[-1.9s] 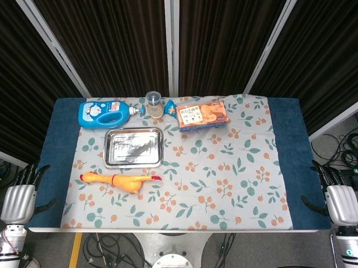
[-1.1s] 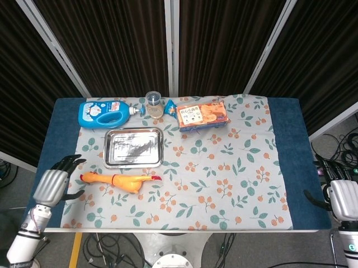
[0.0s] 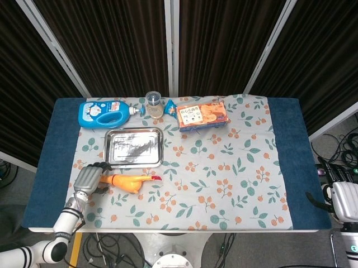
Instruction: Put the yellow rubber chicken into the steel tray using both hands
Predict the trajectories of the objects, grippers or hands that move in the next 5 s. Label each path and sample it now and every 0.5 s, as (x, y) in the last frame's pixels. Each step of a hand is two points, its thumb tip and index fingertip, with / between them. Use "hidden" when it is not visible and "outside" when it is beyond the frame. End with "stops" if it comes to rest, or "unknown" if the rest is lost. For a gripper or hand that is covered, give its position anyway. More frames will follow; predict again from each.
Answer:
yellow rubber chicken: (122, 181) (122, 181) (123, 177) (131, 174) (151, 175) (166, 168) (176, 164) (176, 163) (175, 162) (174, 162) (175, 165)
left robot hand: (108, 188)/(111, 169) (108, 189)/(111, 174) (110, 185)/(111, 175) (116, 183)/(117, 174) (134, 182)/(137, 172) (148, 176)/(151, 165) (157, 172)/(160, 161) stops
right robot hand: (307, 193)/(318, 157) (307, 194)/(319, 158) (304, 193)/(315, 157) (281, 195)/(286, 155) (237, 195)/(227, 152) (214, 187)/(196, 149) (199, 180)/(177, 147) (194, 176)/(178, 149) (191, 172)/(179, 151) (190, 171)/(179, 151) (189, 177)/(179, 156)

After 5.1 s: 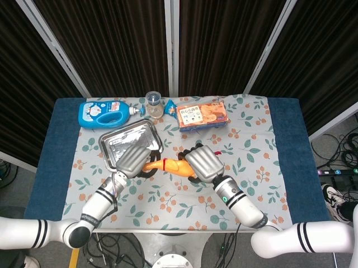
yellow rubber chicken: (175, 166) (177, 166) (175, 163) (176, 163) (176, 165) (175, 166) (173, 169) (167, 162) (149, 149) (133, 139) (130, 141)
left robot hand: (156, 169)/(158, 160) (157, 171)/(160, 161) (154, 171)/(156, 161) (155, 171)/(157, 161) (154, 170)/(157, 160) (153, 170)/(156, 160) (152, 171)/(154, 161) (144, 169)/(147, 158) (128, 162)/(131, 148) (117, 153)/(118, 138) (118, 155)/(118, 129)
right robot hand: (189, 178)/(179, 157) (190, 178)/(181, 157) (196, 178)/(177, 141) (194, 178)/(174, 143) (189, 174)/(178, 154) (188, 176)/(178, 158) (187, 180)/(178, 161) (197, 174)/(183, 144) (222, 171)/(211, 130) (247, 174)/(239, 131) (251, 175)/(245, 132)

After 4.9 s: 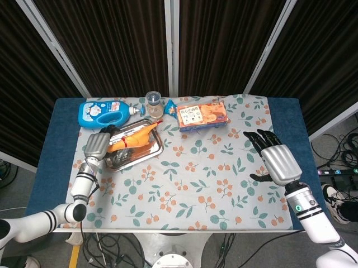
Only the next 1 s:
yellow rubber chicken: (131, 141) (125, 144) (124, 145)
left robot hand: (119, 155)/(119, 130) (116, 156)/(115, 124) (75, 171)/(68, 138)
right robot hand: (250, 175)/(243, 132) (255, 175)/(251, 132) (280, 180)/(280, 145)

